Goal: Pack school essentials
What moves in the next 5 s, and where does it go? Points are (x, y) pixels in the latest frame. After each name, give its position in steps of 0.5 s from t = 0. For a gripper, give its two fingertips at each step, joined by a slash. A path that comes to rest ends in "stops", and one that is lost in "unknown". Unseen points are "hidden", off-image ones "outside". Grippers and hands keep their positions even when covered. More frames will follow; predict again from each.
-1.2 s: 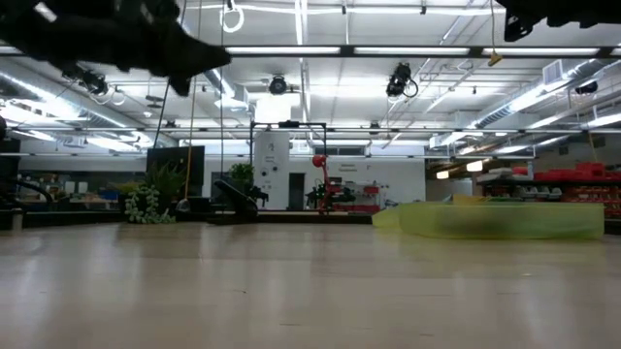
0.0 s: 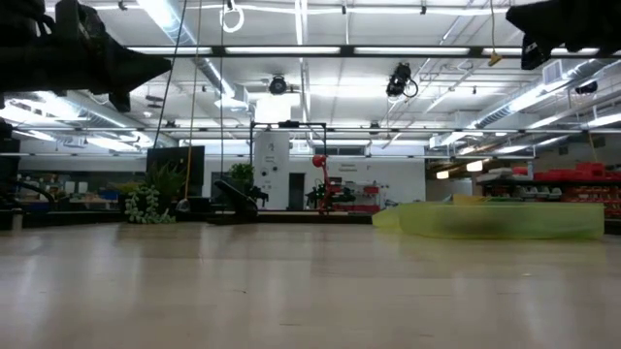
robot's left gripper: (172, 67)/(172, 67) (170, 72)/(170, 72) (165, 80)/(165, 80) (165, 88)/(164, 85) stops
robot's right gripper: (507, 12)/(507, 12) (496, 44)/(495, 44) (493, 87)/(493, 88) stops

